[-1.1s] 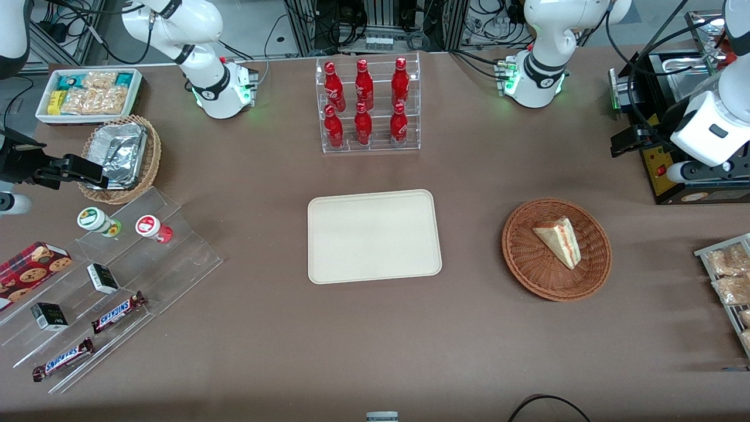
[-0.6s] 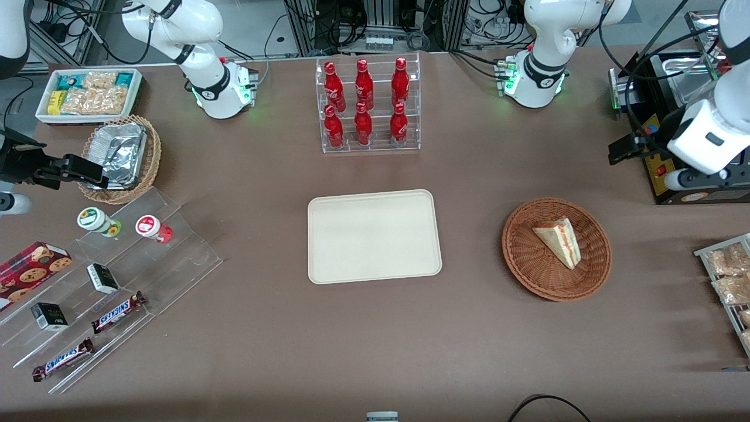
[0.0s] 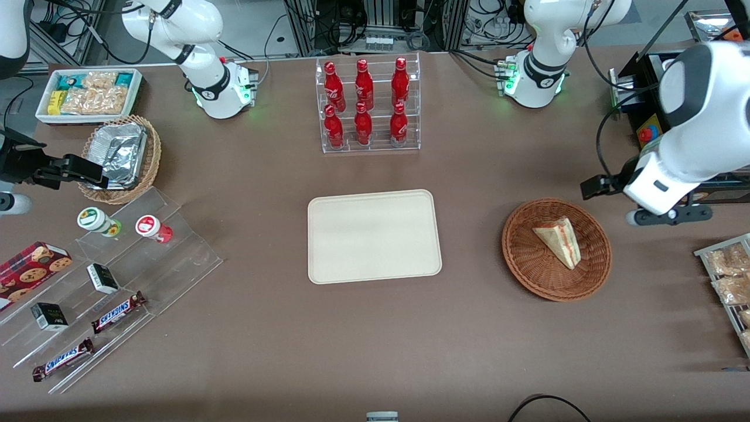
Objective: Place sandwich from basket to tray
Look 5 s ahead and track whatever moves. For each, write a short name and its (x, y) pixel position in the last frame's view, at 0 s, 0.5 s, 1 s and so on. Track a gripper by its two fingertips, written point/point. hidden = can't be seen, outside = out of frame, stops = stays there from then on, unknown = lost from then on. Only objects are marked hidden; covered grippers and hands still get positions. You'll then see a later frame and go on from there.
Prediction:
triangular sandwich: (560, 241) (560, 241) (560, 241) (560, 241) (560, 241) (560, 241) (559, 240) (543, 242) (489, 245) (434, 248) (390, 247)
gripper: (586, 196)/(627, 192) (565, 217)/(602, 214) (560, 225)/(593, 217) (557, 240)/(583, 222) (552, 241)/(577, 223) (546, 241)/(570, 224) (555, 232)/(565, 225) (540, 230)/(546, 228) (477, 229)/(483, 228) (418, 229)/(424, 228) (387, 227)/(393, 227)

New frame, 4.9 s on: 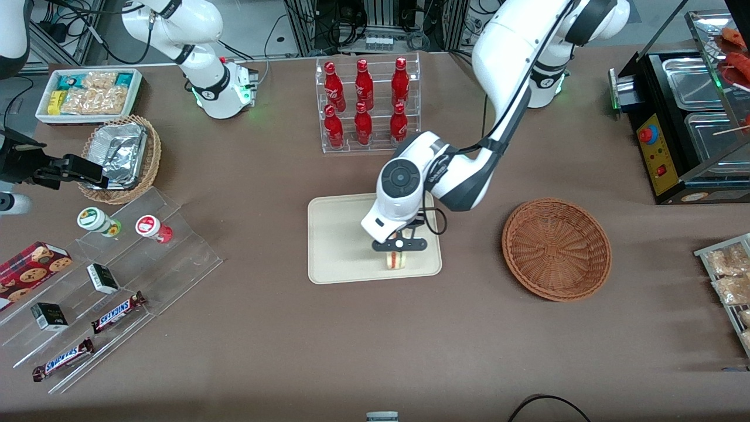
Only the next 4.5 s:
triangular sandwich: (396, 250) (376, 240) stops
gripper: (394, 229)/(400, 229) (374, 223)/(380, 222) (372, 220)/(377, 219) (376, 222)/(381, 221) (366, 225)/(387, 222) (368, 228)/(402, 224) (426, 250)/(463, 244) (495, 253)/(534, 252) (550, 235)/(591, 237) (584, 194)/(628, 195)

